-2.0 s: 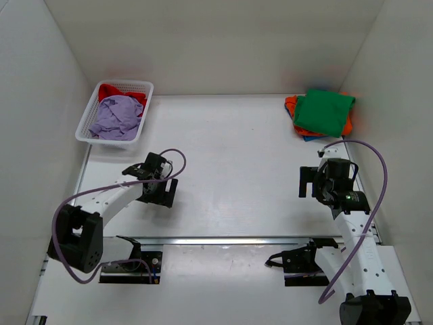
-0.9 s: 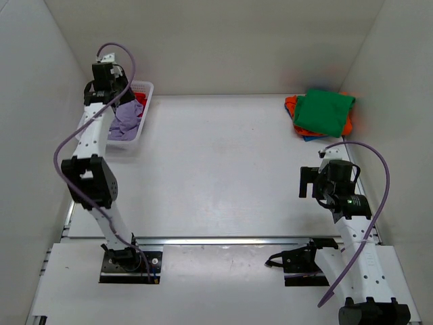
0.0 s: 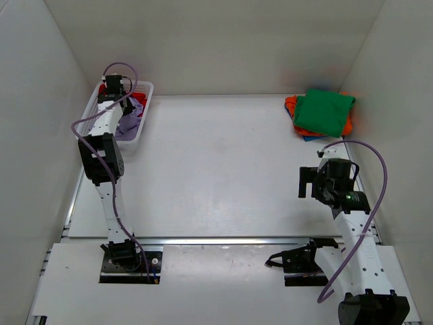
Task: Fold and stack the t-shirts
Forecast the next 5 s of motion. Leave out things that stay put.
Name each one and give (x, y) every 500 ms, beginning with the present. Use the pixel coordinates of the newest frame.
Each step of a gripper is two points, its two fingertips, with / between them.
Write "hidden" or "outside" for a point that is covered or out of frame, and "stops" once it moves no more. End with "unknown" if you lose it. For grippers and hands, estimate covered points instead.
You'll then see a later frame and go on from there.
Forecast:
purple t-shirt: (117, 118) (121, 112) (132, 122) (132, 122) (132, 122) (132, 122) (135, 117) (140, 111) (138, 118) stops
robot's left gripper: (127, 113)/(127, 113) (139, 73)/(139, 73) (127, 15)/(127, 15) (168, 133)/(178, 132) (152, 143)/(166, 139) (154, 132)/(164, 128) (156, 128)/(156, 128) (163, 30)/(163, 30) (169, 87)/(174, 87) (164, 136)/(179, 131) (161, 138)/(175, 132)

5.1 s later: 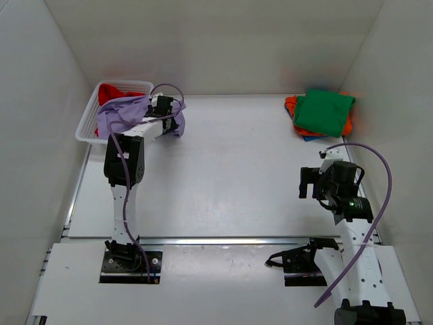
purple t-shirt: (137, 119) (155, 97) (195, 114) (215, 205) (214, 206) (214, 206) (214, 201) (214, 191) (214, 187) stops
robot's left gripper: (168, 129)/(172, 128) (184, 75)/(184, 75) (166, 44)/(166, 44) (164, 155)/(169, 152) (161, 157)/(168, 154) (179, 192)/(184, 190) (187, 180)/(191, 179) (184, 157)/(189, 155) (158, 178)/(166, 176) (152, 201)/(162, 199) (162, 197)/(162, 197)
robot's right gripper: (301, 187)/(328, 186) (301, 187)/(327, 186) (302, 186)/(329, 185) (296, 188)/(322, 185) (282, 192)/(305, 189) (262, 200)/(283, 196) (261, 198)/(281, 196) (259, 196)/(279, 194) (259, 196)/(278, 194) (260, 200)/(280, 199) (262, 203)/(281, 202)

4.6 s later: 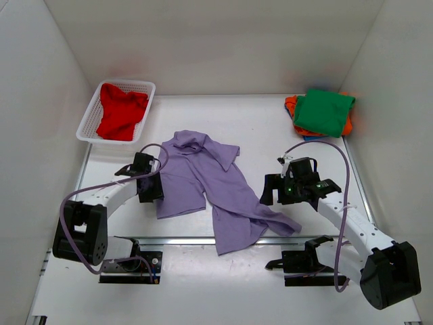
purple t-shirt: (214, 187) (214, 187) (213, 186) (212, 185) (212, 185) (212, 185) (213, 184) (226, 180) (201, 147) (201, 168) (215, 121)
robot's left gripper: (153, 200)/(163, 198) (161, 198)/(161, 198) (156, 170)/(156, 170) (157, 175)/(157, 175) (158, 176)/(158, 176) (159, 177)/(159, 177) (160, 178)/(160, 178) (161, 138)/(161, 138) (105, 84)/(105, 84) (134, 68)/(134, 68) (164, 52)/(164, 52)
robot's right gripper: (261, 201)/(280, 199) (265, 203)/(283, 203) (269, 213)/(287, 213) (274, 222)/(278, 222) (271, 220)/(288, 218) (276, 222)/(282, 221) (276, 223)/(278, 223) (281, 165)/(282, 165) (332, 116)/(334, 116) (311, 99)/(312, 99) (301, 68)/(303, 68)

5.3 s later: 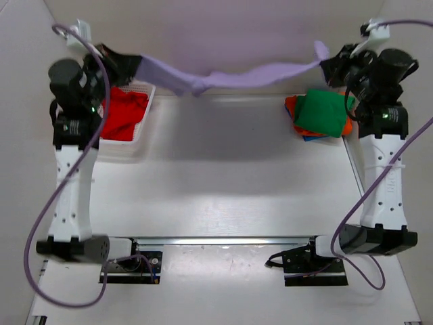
purple t-shirt: (227, 76) (222, 125) (225, 157) (226, 162) (227, 156) (227, 153) stops
robot's left gripper: (141, 55)/(141, 55) (172, 187)/(172, 187) (168, 194)/(168, 194) (163, 183)/(163, 183) (162, 164)/(162, 164) (163, 156)/(163, 156) (159, 152)/(162, 149) (169, 176)/(171, 175) (168, 178)/(170, 177) (168, 179)/(170, 178) (168, 183)/(170, 182)
robot's right gripper: (318, 63)/(320, 63) (288, 172)/(289, 172) (287, 197)/(288, 198) (292, 189)/(294, 189) (295, 176)/(297, 177) (295, 167)/(296, 168) (295, 160)/(301, 160) (285, 176)/(295, 175) (290, 181)/(295, 180) (297, 169)/(298, 169) (301, 160)/(308, 159)

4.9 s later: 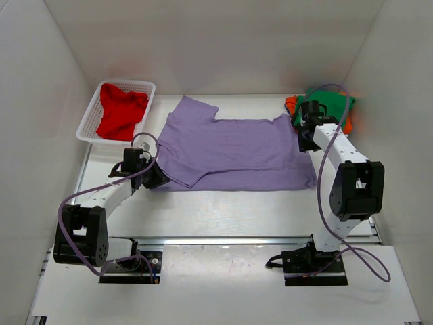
purple t-shirt: (227, 151) (227, 151) (226, 157) (226, 164) (225, 167) (225, 167) (222, 173) stops
robot's left gripper: (167, 181)/(169, 180) (173, 181)/(175, 180) (170, 181)/(171, 181) (157, 198)/(158, 198) (162, 184)/(163, 184) (172, 189)/(172, 189) (170, 205)/(170, 205) (171, 167)/(176, 166) (173, 128)/(184, 126) (169, 124)/(181, 121) (173, 127)/(173, 127)
robot's right gripper: (306, 151)/(314, 150) (289, 173)/(293, 173) (280, 179)/(283, 179) (275, 198)/(278, 199) (273, 198)/(287, 200) (268, 191)/(287, 195) (270, 183)/(290, 186) (271, 170)/(293, 173) (267, 145)/(286, 148) (267, 144)/(287, 147) (275, 139)/(294, 143)

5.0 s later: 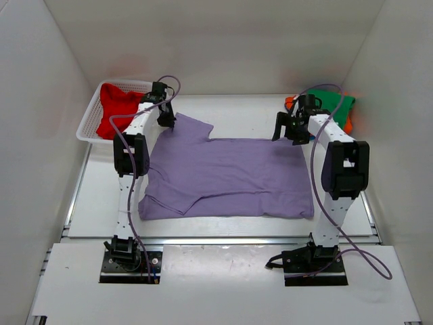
purple t-shirt: (222, 174) (222, 174) (222, 174) (224, 176) (227, 185) (227, 188) (227, 189) (227, 189) (227, 190) (234, 180) (229, 174)
robot's left gripper: (173, 127)/(173, 127) (173, 127)/(173, 127) (173, 127)/(173, 127) (168, 132)/(168, 132) (162, 169)/(162, 169) (156, 178)/(156, 178) (153, 177)/(153, 177) (150, 186)/(155, 185) (167, 190)/(168, 190) (182, 173)/(182, 173) (214, 129)/(214, 129)
robot's right gripper: (274, 140)/(293, 144) (281, 137)/(298, 140) (287, 140)/(288, 140) (292, 136)/(294, 136) (301, 162)/(302, 162) (302, 168)/(304, 169) (305, 169)/(307, 170) (304, 177)/(311, 180) (296, 159)/(297, 159) (292, 173)/(293, 174) (247, 211)/(248, 211)

